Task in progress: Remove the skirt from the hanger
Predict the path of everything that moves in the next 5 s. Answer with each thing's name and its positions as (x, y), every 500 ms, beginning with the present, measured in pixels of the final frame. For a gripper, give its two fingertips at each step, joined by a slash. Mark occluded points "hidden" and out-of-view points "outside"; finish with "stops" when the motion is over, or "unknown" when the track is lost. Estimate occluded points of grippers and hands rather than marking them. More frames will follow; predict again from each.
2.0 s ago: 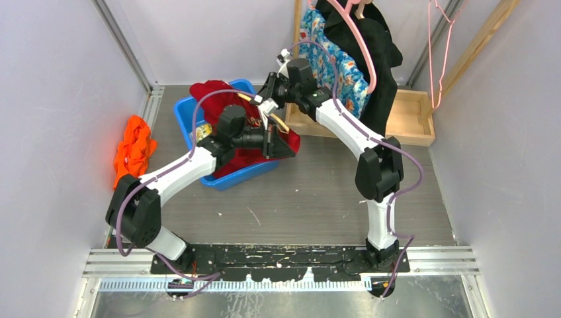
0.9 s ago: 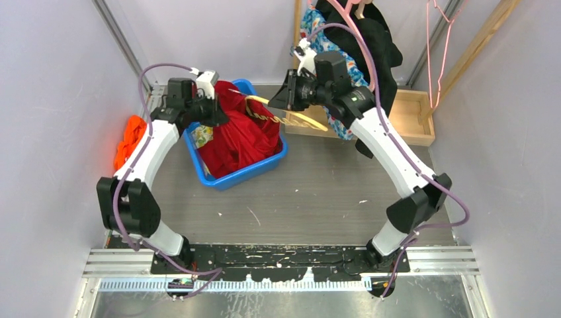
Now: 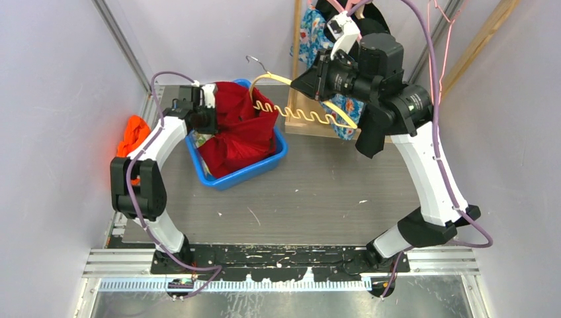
yellow wavy hanger: (301, 101) (283, 115) (282, 111) (287, 106) (315, 88) (343, 76) (357, 74) (366, 66) (389, 69) (423, 72) (393, 66)
robot's left gripper: (217, 131)/(217, 131) (221, 140)/(221, 140) (215, 131)/(215, 131) (222, 103)/(225, 103) (230, 128)/(231, 128) (228, 140)/(228, 140) stops
robot's right gripper: (294, 83)/(297, 82) (277, 98)/(279, 97) (274, 101)/(276, 101) (286, 94)/(287, 93) (299, 79)/(302, 78) (348, 64)/(351, 63) (344, 60)/(347, 60) (351, 52)/(354, 51) (382, 59)/(386, 58) (414, 68)/(418, 69) (381, 51)/(385, 51)

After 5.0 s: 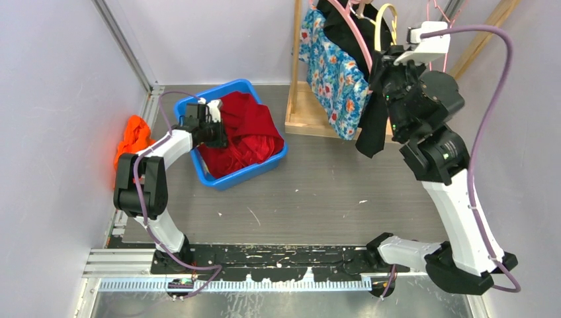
yellow wavy hanger: (390, 66) (402, 55) (398, 54) (412, 44) (417, 40) (419, 39) (427, 37) (435, 35) hidden hidden (414, 40)
thin pink wire hanger: (440, 48) (440, 48) (440, 48) (440, 48) (440, 48) (442, 47) (445, 46) (449, 44) (453, 49) (456, 54) (447, 52)
robot's left gripper: (230, 144)/(230, 144) (230, 144)/(230, 144) (230, 144)/(230, 144) (230, 144)/(230, 144) (229, 144)/(230, 144) (229, 144)/(230, 144) (228, 145)/(230, 145) (216, 145)/(236, 145) (210, 125)/(233, 125) stops
robot's right gripper: (377, 51)/(381, 51) (394, 38)/(398, 39) (392, 37)/(395, 39) (420, 20)/(422, 22) (421, 20)/(423, 23) (421, 28)/(427, 35) (423, 32)/(437, 42) (395, 24)/(416, 29) (366, 28)/(383, 31) (355, 14)/(372, 16) (337, 26)/(350, 27)

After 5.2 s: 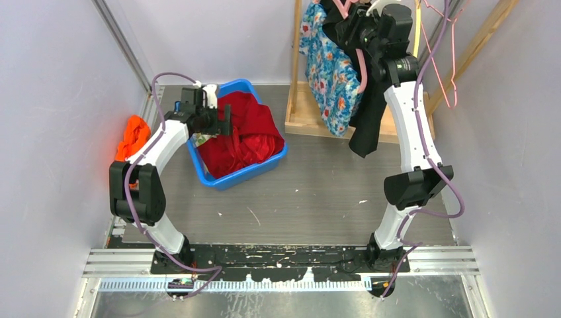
blue floral skirt: (331, 70) (327, 67) (326, 69) (327, 86) (331, 114) (327, 119) (314, 122) (303, 124) (300, 123) (298, 125) (245, 133)
thick pink plastic hanger: (346, 32) (343, 31) (345, 33) (345, 49) (341, 77) (340, 83) (327, 83) (315, 83) (313, 83) stops
robot's left gripper: (210, 130)/(233, 131) (209, 132)/(231, 133) (209, 132)/(231, 134) (209, 132)/(232, 133) (216, 132)/(237, 132) (223, 128)/(243, 127) (234, 73)/(247, 70) (243, 72)/(250, 70) (252, 83)/(256, 87) (253, 97)/(253, 97) (185, 135)/(185, 135)
robot's right gripper: (337, 26)/(349, 28) (344, 28)/(345, 29) (346, 28)/(347, 29) (349, 32)/(351, 32) (346, 85)/(347, 85) (345, 84)/(347, 84) (326, 85)/(327, 85) (324, 82)/(325, 81) (319, 82)/(320, 81) stops

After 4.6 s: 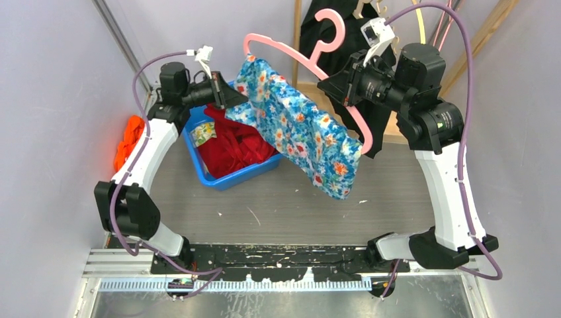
blue floral skirt: (297, 126) (225, 136) (206, 137) (211, 142) stops
thick pink plastic hanger: (312, 84) (313, 78) (317, 75) (324, 75) (334, 75) (355, 70) (336, 46) (326, 34) (321, 27) stops
robot's left gripper: (246, 97)/(246, 97) (171, 133)/(171, 133) (186, 73)/(186, 73) (228, 124)/(228, 124) (213, 123)/(237, 123) (212, 116)/(236, 117) (212, 120)/(236, 121) (209, 123)/(234, 123) (205, 126)/(230, 127) (203, 129)/(228, 130) (202, 132)/(227, 133)
robot's right gripper: (320, 83)/(321, 83) (319, 79)/(321, 79) (318, 73)/(319, 72) (321, 72)/(322, 71) (342, 76)/(343, 75) (359, 70)/(361, 70) (338, 41)/(340, 40) (322, 22)/(324, 22) stops

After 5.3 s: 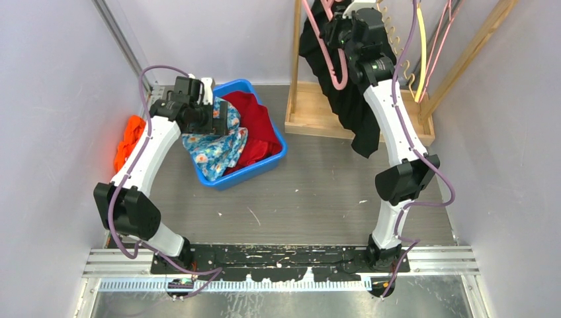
thick pink plastic hanger: (327, 30) (332, 33) (337, 38) (337, 36) (336, 35) (336, 34) (336, 34) (336, 34) (334, 35) (332, 36) (329, 36)
black pleated skirt: (351, 69) (351, 69) (351, 69) (349, 67) (348, 65) (350, 62) (353, 61) (356, 63) (348, 82) (341, 101) (334, 120)
wooden hanger: hidden hidden hidden hidden (357, 19) (359, 18) (366, 17) (372, 17) (363, 34) (354, 52) (345, 70)
robot's left gripper: (202, 132)/(227, 132) (202, 133)/(227, 134) (203, 134)/(228, 134) (204, 136)/(230, 138) (207, 134)/(234, 138) (209, 135)/(235, 139) (209, 135)/(235, 139) (208, 133)/(234, 137) (211, 133)/(236, 138) (214, 133)/(239, 138) (224, 125)/(249, 131)
robot's right gripper: (327, 26)/(333, 26) (326, 27)/(339, 27) (340, 18)/(357, 18) (354, 18)/(372, 18) (358, 21)/(373, 22) (355, 19)/(365, 19) (357, 19)/(359, 20) (374, 13)/(376, 13) (373, 66)/(375, 66) (383, 95)/(386, 95) (351, 107)/(353, 106)

